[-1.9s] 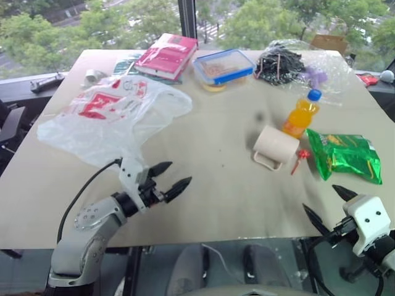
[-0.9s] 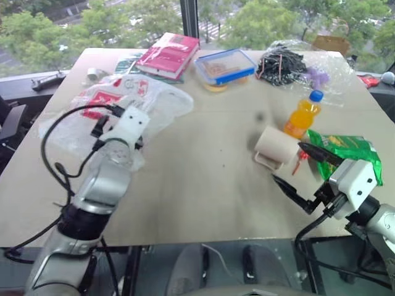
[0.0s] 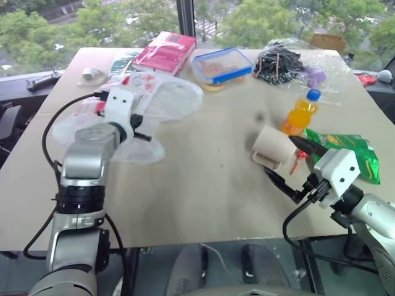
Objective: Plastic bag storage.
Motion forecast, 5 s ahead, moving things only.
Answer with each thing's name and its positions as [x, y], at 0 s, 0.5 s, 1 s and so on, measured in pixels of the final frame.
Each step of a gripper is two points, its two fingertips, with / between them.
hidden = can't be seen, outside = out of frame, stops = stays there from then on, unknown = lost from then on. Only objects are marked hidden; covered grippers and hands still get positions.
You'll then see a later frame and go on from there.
white plastic bag with red print: [131, 113] [175, 126] [186, 129] [186, 129] [186, 129] [185, 130] [191, 132] [193, 131] stops
beige mug: [275, 145] [276, 146] [275, 145] [279, 143] [254, 134] [219, 131] hidden hidden hidden hidden hidden
orange soda bottle with blue cap: [301, 115] [301, 115] [301, 115] [301, 115] [301, 115] [298, 115] [296, 114] [296, 114] [296, 114] [297, 115] [296, 108]
left gripper: [136, 116]/[139, 118] [172, 125]/[172, 126] [194, 126]/[193, 128] [191, 122]/[191, 124] [190, 121]/[190, 123] [192, 121]/[192, 123] [197, 124]/[197, 126] [191, 115]/[191, 117] [191, 112]/[191, 114] stops
right gripper: [263, 166]/[288, 136] [256, 169]/[279, 148] [253, 177]/[274, 157] [255, 171]/[272, 157] [238, 161]/[245, 154] [213, 153]/[215, 148] [200, 143]/[204, 134] [216, 133]/[225, 111] [250, 122]/[266, 106] [287, 111]/[312, 105] [283, 114]/[305, 107]

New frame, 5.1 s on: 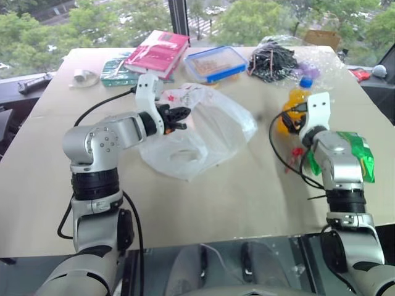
white plastic bag with red print: [196, 131] [194, 130] [196, 129] [198, 128] [193, 126] [197, 123] [219, 128] [223, 136] [228, 140] [233, 142] [234, 142]
orange soda bottle with blue cap: [294, 107] [283, 93] [249, 106] [214, 120] [196, 120] [203, 121] [226, 135] [226, 141] [230, 141] [233, 141] [235, 141]
left gripper: [191, 109]/[191, 111] [189, 108]/[189, 110] [193, 101]/[193, 103] [197, 94]/[197, 96] [196, 95]/[196, 97] [192, 91]/[192, 92] [203, 94]/[203, 95] [210, 109]/[211, 112] [222, 128]/[224, 138] [230, 141]/[234, 156] [230, 140]/[233, 149]
right gripper: [282, 113]/[304, 105] [268, 103]/[294, 94] [241, 112]/[260, 103] [213, 122]/[226, 112] [193, 116]/[207, 103] [208, 117]/[229, 103] [240, 121]/[267, 113] [224, 156]/[244, 137] [243, 172]/[262, 148] [259, 183]/[280, 157] [266, 189]/[288, 165]

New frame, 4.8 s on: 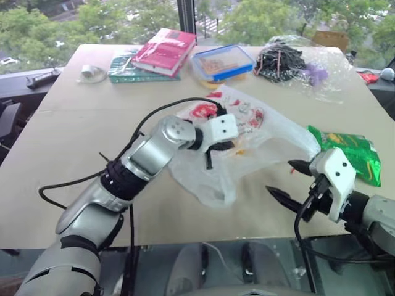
white plastic bag with red print: [235, 141] [233, 142] [233, 143] [234, 143] [234, 143] [234, 144] [234, 144] [234, 145] [227, 138] [226, 132] [231, 135]
orange soda bottle with blue cap: [235, 141] [236, 141] [236, 141] [236, 141] [236, 141] hidden hidden [236, 141] hidden [225, 128] [226, 132]
left gripper: [233, 143]/[235, 146] [224, 135]/[229, 153] [246, 120]/[252, 141] [253, 133]/[257, 150] [268, 131]/[270, 139] [262, 129]/[263, 143] [247, 131]/[251, 154] [249, 155]/[256, 175] [237, 150]/[241, 159] [221, 113]/[224, 116] [226, 109]/[235, 119]
right gripper: [265, 186]/[287, 162] [267, 194]/[289, 171] [269, 195]/[293, 173] [270, 190]/[295, 170] [287, 173]/[314, 156] [293, 163]/[317, 146] [289, 157]/[312, 139] [288, 161]/[310, 142] [288, 163]/[311, 143] [286, 163]/[309, 143] [281, 163]/[303, 144]

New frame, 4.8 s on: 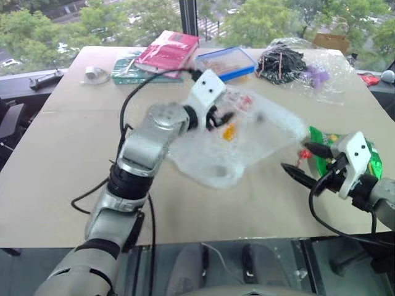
white plastic bag with red print: [232, 134] [229, 136] [227, 138] [224, 135] [221, 127] [217, 119] [218, 119] [220, 123] [223, 128] [219, 130] [214, 132]
orange soda bottle with blue cap: [226, 132] hidden hidden hidden hidden [216, 115] [217, 115] [219, 115] stops
red lollipop: [300, 160] [300, 160] [300, 160] [300, 160] [300, 160] [300, 160] [299, 160] [298, 160] [296, 160] [271, 149] [245, 136]
green chip bag: [345, 155] [345, 155] [345, 155] [345, 155] [345, 155] [345, 155] [345, 154] [346, 151] [347, 147] stops
left gripper: [225, 103]/[235, 113] [228, 118]/[235, 127] [232, 133]/[235, 141] [232, 136]/[233, 139] [219, 115]/[220, 117] [206, 94]/[207, 96] [210, 86]/[210, 88] [223, 89]/[223, 91] [236, 92]/[236, 94] [235, 97]/[235, 99] [231, 102]/[231, 104]
right gripper: [281, 163]/[303, 143] [280, 164]/[303, 144] [280, 165]/[302, 145] [280, 165]/[303, 146] [279, 163]/[301, 144] [277, 161]/[300, 141] [282, 160]/[303, 145] [287, 161]/[301, 151] [291, 161]/[299, 157] [270, 153]/[273, 151] [240, 140]/[245, 135]

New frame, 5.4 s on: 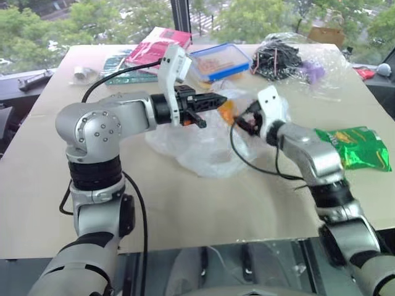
white plastic bag with red print: [216, 129] [218, 130] [218, 131] [218, 132] [215, 131] [210, 130] [203, 131] [203, 131] [215, 123] [215, 125] [212, 128]
orange soda bottle with blue cap: [222, 113] [222, 113] [222, 114] [222, 115] [220, 115] [218, 113] [217, 115] [218, 116] [222, 124] [218, 121] [221, 121]
red lollipop: [252, 125] [259, 134] [258, 134] [258, 133] [256, 133] hidden hidden hidden hidden hidden [249, 139]
green chip bag: [354, 148] [351, 149] [351, 147] [351, 146] [336, 134] [268, 124] [251, 136] [237, 126] [220, 113] [201, 121] [204, 126]
left gripper: [227, 97]/[227, 99] [223, 95]/[223, 97] [225, 98]/[225, 100] [227, 101]/[227, 103] [224, 99]/[224, 101] [223, 92]/[223, 94] [218, 91]/[218, 93] [213, 97]/[213, 99] [236, 82]/[236, 84] [241, 88]/[241, 90] [228, 94]/[228, 96]
right gripper: [235, 119]/[249, 109] [288, 138]/[319, 123] [312, 143]/[339, 135] [336, 148]/[359, 146] [334, 139]/[340, 138] [286, 146]/[296, 128] [269, 153]/[277, 137] [252, 141]/[259, 126] [221, 123]/[223, 110] [201, 129]/[209, 115] [243, 129]/[264, 102]

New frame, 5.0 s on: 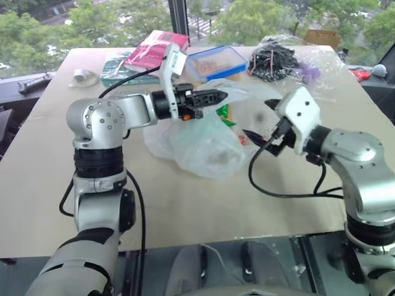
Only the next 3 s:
white plastic bag with red print: [212, 128] [218, 129] [219, 119] [218, 105] [224, 91] [247, 107] [260, 132]
red lollipop: [249, 139] [249, 139] [245, 133] [240, 124] hidden hidden hidden
green chip bag: [204, 126] [205, 127] [206, 123] [207, 117] [232, 103] [257, 109] [270, 134]
left gripper: [228, 94]/[228, 96] [204, 114]/[209, 126] [215, 109]/[217, 118] [231, 85]/[232, 90] [218, 15]/[219, 18] [221, 88]/[222, 90] [216, 137]/[216, 139]
right gripper: [243, 129]/[264, 102] [272, 132]/[294, 120] [284, 113]/[296, 105] [293, 91]/[298, 87] [309, 62]/[311, 59] [279, 140]/[282, 137] [268, 199]/[271, 196]

